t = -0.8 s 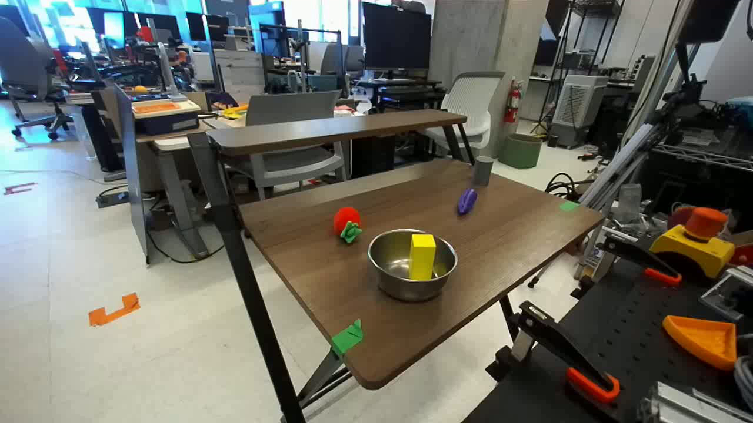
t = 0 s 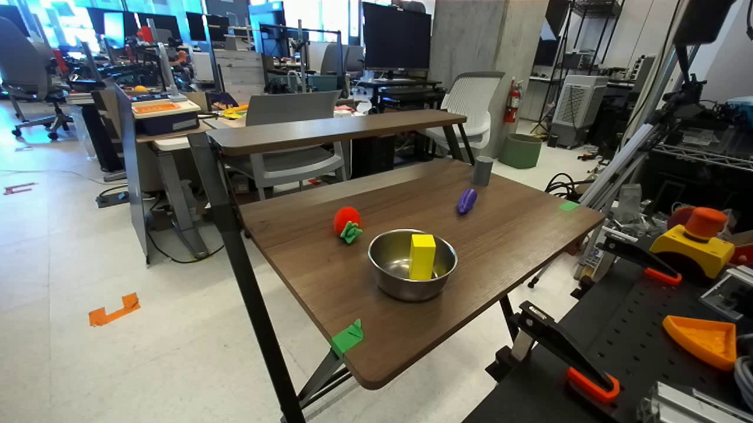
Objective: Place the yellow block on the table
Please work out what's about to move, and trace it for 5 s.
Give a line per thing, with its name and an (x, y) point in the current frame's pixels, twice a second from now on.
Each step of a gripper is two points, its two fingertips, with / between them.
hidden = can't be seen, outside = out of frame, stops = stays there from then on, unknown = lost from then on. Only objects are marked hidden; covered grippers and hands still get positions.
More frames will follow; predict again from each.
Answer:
yellow block: (422, 258) (422, 258) (422, 258) (422, 258) (422, 258) (422, 258) (414, 254) (400, 223) (395, 152) (399, 124) (400, 156)
gripper: (695, 41)/outside (578, 91)/(506, 67) (518, 169)/(446, 170) (488, 207)/(422, 214) (461, 222)/(399, 232) (441, 240)/(387, 252) (420, 248)/(399, 252) (411, 231)/(388, 235) (406, 132)/(383, 131) (417, 111)/(399, 109) (418, 160)/(403, 160)

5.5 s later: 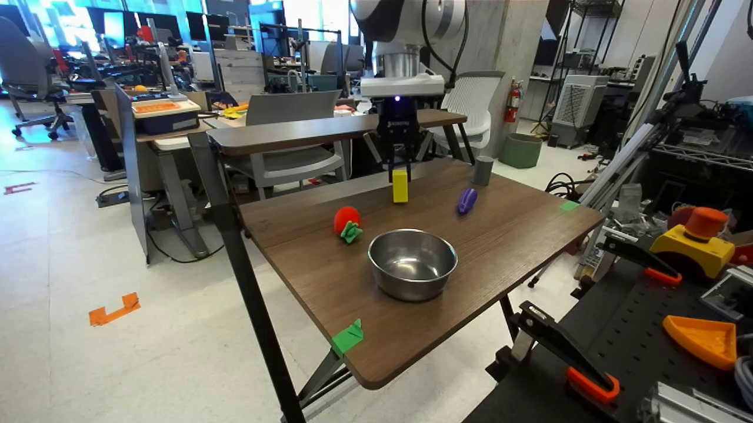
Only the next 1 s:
gripper: (408, 181)/(393, 182) (401, 178)/(370, 180) (389, 151)/(340, 152)

